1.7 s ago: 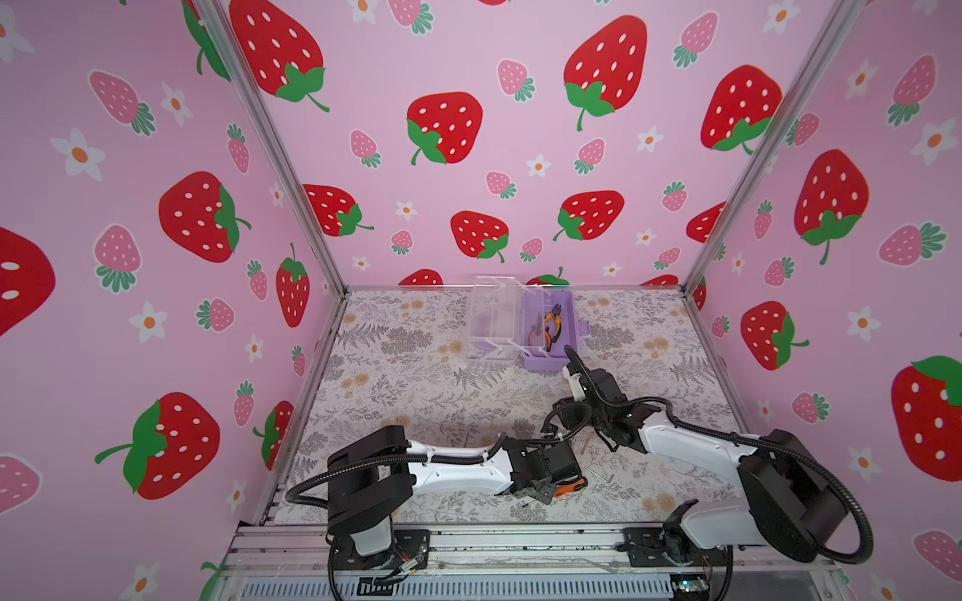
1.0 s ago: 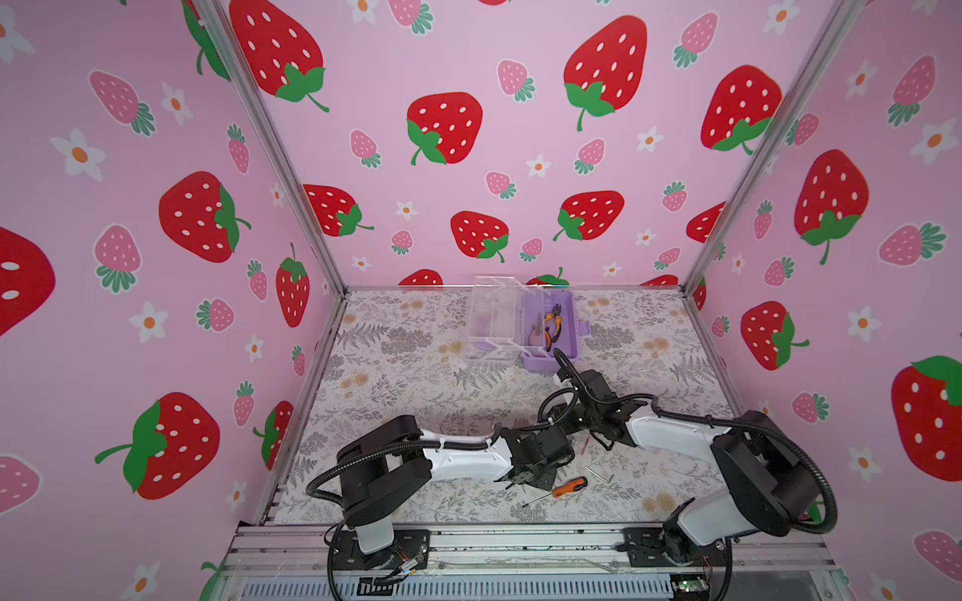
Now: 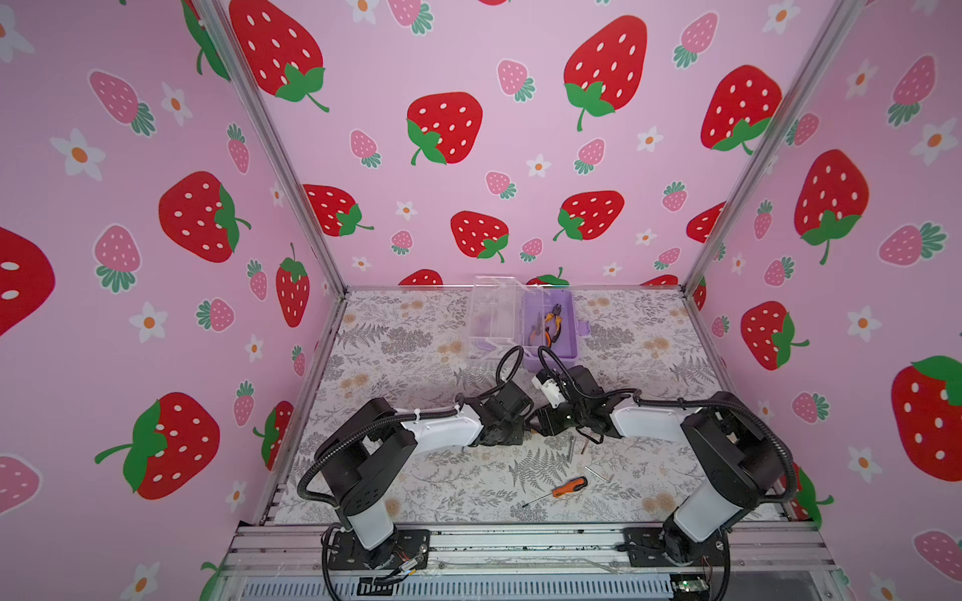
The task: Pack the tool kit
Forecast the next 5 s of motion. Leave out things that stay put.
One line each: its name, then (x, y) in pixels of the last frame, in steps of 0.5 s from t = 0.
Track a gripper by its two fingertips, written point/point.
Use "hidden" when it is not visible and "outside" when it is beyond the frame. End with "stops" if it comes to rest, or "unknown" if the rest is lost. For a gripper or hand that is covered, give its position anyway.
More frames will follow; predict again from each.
large orange-handled screwdriver: (534, 427) (531, 424) (527, 421) (525, 394) (533, 338) (534, 309) (525, 311) (515, 312) stops
left gripper: (519, 442)/(522, 431) (514, 436)/(517, 425) (510, 426)/(513, 413) (495, 418)/(501, 396) (482, 419)/(489, 395) (483, 423)/(489, 400) (486, 422)/(492, 400) (489, 422)/(495, 401) (489, 422)/(495, 401) (497, 435)/(502, 414) (498, 435)/(504, 414)
right gripper: (531, 422)/(541, 436) (530, 426)/(540, 441) (529, 428)/(539, 442) (529, 404)/(539, 419) (532, 349)/(541, 363) (531, 318)/(538, 330) (522, 316)/(528, 328) (514, 314)/(520, 326) (515, 311)/(522, 326) (542, 305)/(548, 322) (530, 299)/(533, 314)

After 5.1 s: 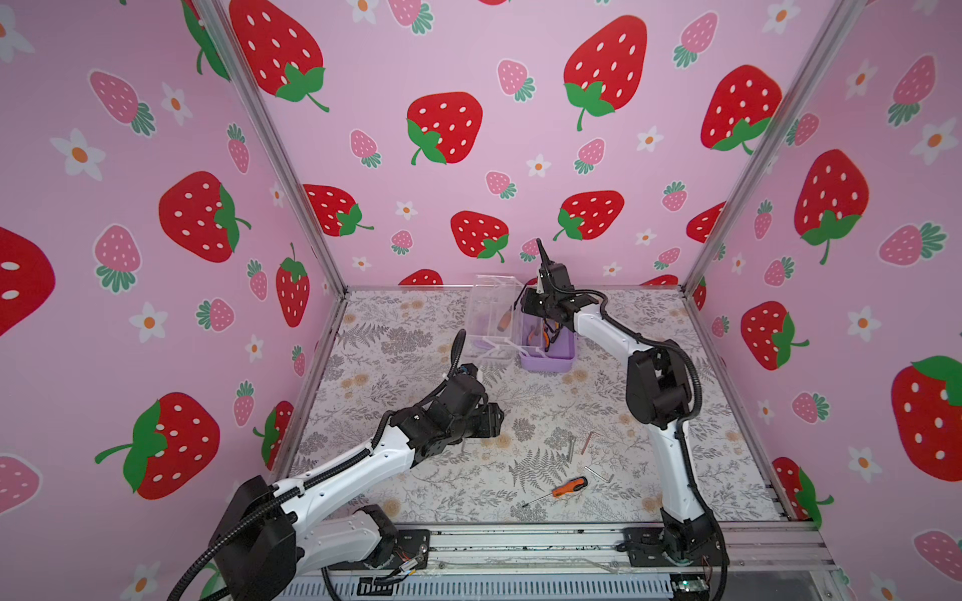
left gripper: (498, 433)/(504, 412) (494, 430)/(500, 409) (494, 429)/(499, 409) (495, 428)/(500, 409) (495, 429)/(501, 411) (496, 434)/(502, 415) (504, 445)/(510, 426) (511, 482)/(519, 463) (533, 523)/(542, 508) (547, 527)/(554, 511) (545, 501)/(553, 487)
right gripper: (522, 297)/(525, 311) (523, 290)/(528, 304) (518, 291)/(524, 303) (516, 290)/(522, 302) (514, 297)/(522, 308) (517, 300)/(526, 312) (535, 296)/(544, 312) (584, 377)/(589, 399) (573, 455)/(581, 475) (568, 474)/(577, 491) (562, 466)/(572, 484)

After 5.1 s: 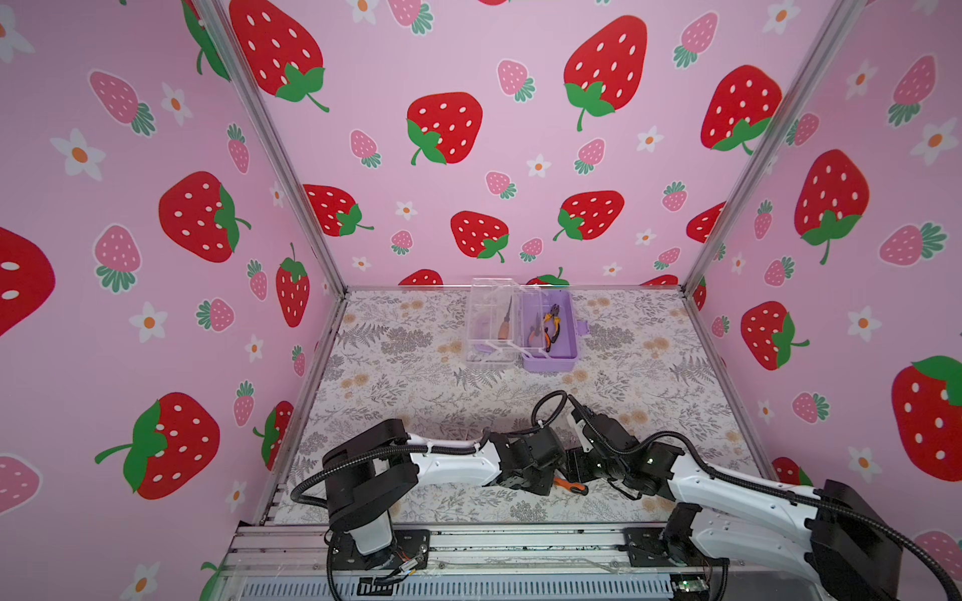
orange and black screwdriver: (559, 482) (558, 472) hidden (549, 416) (544, 362) (532, 329) (525, 323) (516, 322) stops
left gripper: (544, 494)/(552, 481) (544, 463)/(550, 448) (538, 451)/(546, 436) (504, 427)/(512, 408) (484, 421)/(493, 401) (479, 417)/(489, 399) (481, 418)/(490, 400) (481, 419)/(490, 403) (460, 449)/(467, 439) (463, 454)/(471, 447) (467, 452)/(475, 448)
right gripper: (561, 464)/(571, 482) (559, 476)/(573, 496) (552, 478)/(564, 497) (548, 431)/(559, 451) (539, 358)/(549, 374) (527, 320)/(536, 334) (522, 316)/(529, 329) (513, 314)/(520, 328) (520, 299)/(528, 314) (548, 326)/(556, 344) (566, 367)/(573, 387)

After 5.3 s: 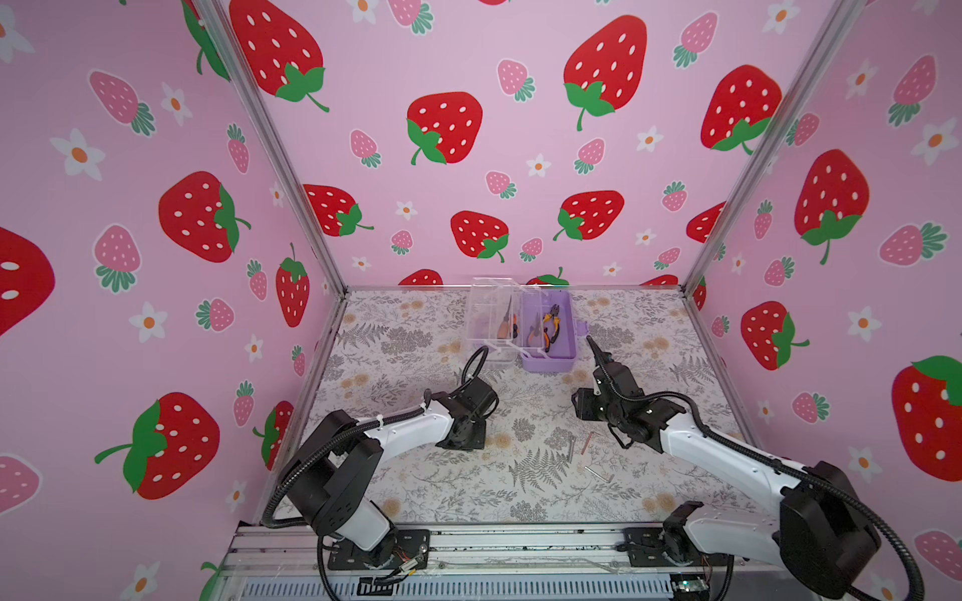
left gripper: (471, 448)/(478, 446) (479, 433)/(486, 430) (495, 355)/(501, 352) (497, 340)/(503, 337) (500, 325)/(506, 323) (501, 325)/(510, 324) (502, 322)/(513, 320) (494, 370)/(506, 367) (492, 392)/(504, 388) (497, 404)/(507, 398) (515, 410)/(522, 397)
right gripper: (573, 397)/(579, 418) (570, 428)/(576, 448) (570, 430)/(577, 449) (570, 430)/(578, 450) (571, 431)/(579, 451) (574, 431)/(581, 452) (571, 438)/(576, 458) (568, 446)/(573, 465) (565, 448)/(570, 464) (560, 448)/(564, 462) (549, 442)/(553, 456)

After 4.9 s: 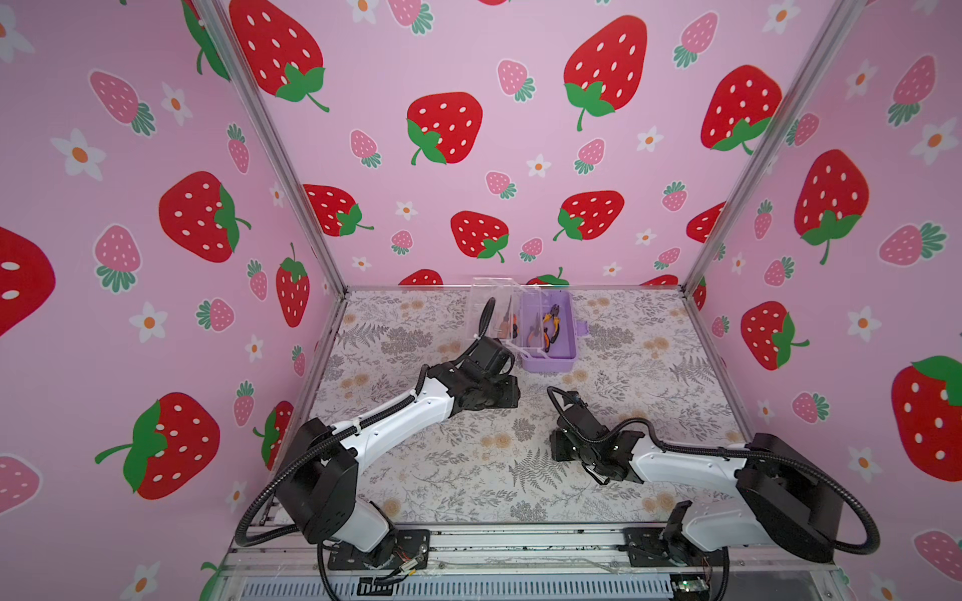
dark metal hex key: hidden hidden hidden (537, 429) (524, 413) (496, 370) (477, 330) (475, 323) hidden hidden hidden
left gripper: (511, 407)/(519, 395) (530, 419)/(536, 405) (540, 422)/(545, 411) (539, 421)/(543, 415) (525, 404)/(530, 400) (497, 360)/(502, 358) (479, 321)/(485, 319) (477, 317)/(485, 315) (486, 319)/(498, 316) (501, 355)/(513, 351) (502, 388)/(514, 383)
right gripper: (552, 443)/(555, 458) (539, 435)/(548, 448) (537, 425)/(546, 437) (537, 421)/(548, 436) (539, 421)/(556, 445) (553, 426)/(570, 451) (565, 424)/(581, 450) (574, 419)/(588, 447) (582, 430)/(593, 456) (588, 437)/(594, 458) (580, 437)/(584, 454)

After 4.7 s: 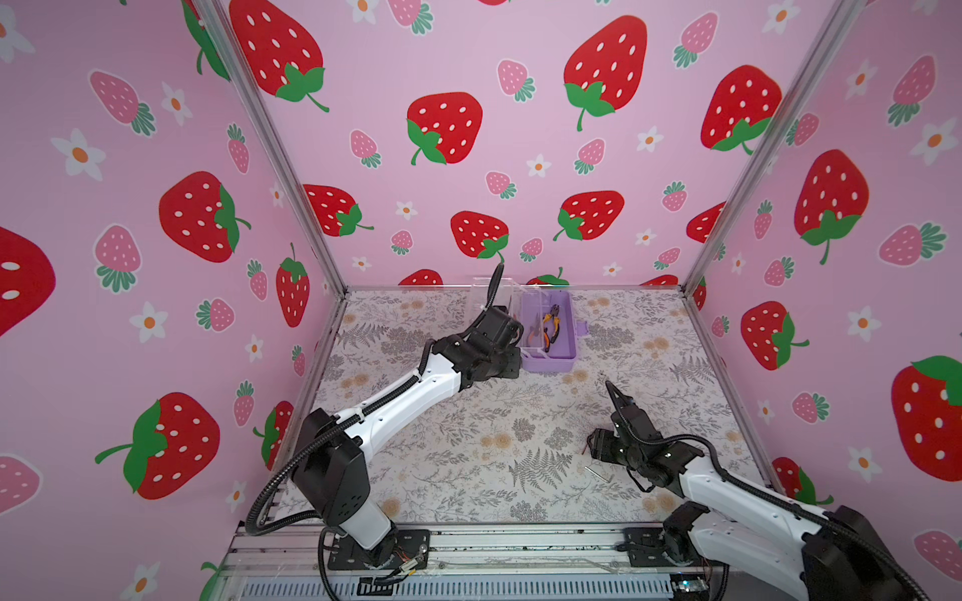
copper-colored hex key: (586, 443) hidden hidden hidden hidden hidden hidden (538, 406) stops
left gripper: (507, 379)/(519, 374) (499, 394)/(510, 389) (496, 403)/(506, 399) (495, 414)/(505, 409) (502, 433)/(511, 427) (522, 433)/(531, 429) (534, 428)/(543, 425) (527, 409)/(538, 406) (502, 353)/(513, 350) (514, 377)/(523, 371) (532, 416)/(541, 409)
right gripper: (588, 437)/(592, 457) (575, 436)/(578, 452) (558, 434)/(561, 447) (537, 426)/(541, 440) (530, 418)/(536, 434) (562, 411)/(569, 431) (584, 408)/(592, 430) (588, 411)/(596, 432) (590, 415)/(599, 436) (578, 416)/(586, 435) (561, 395)/(564, 412)

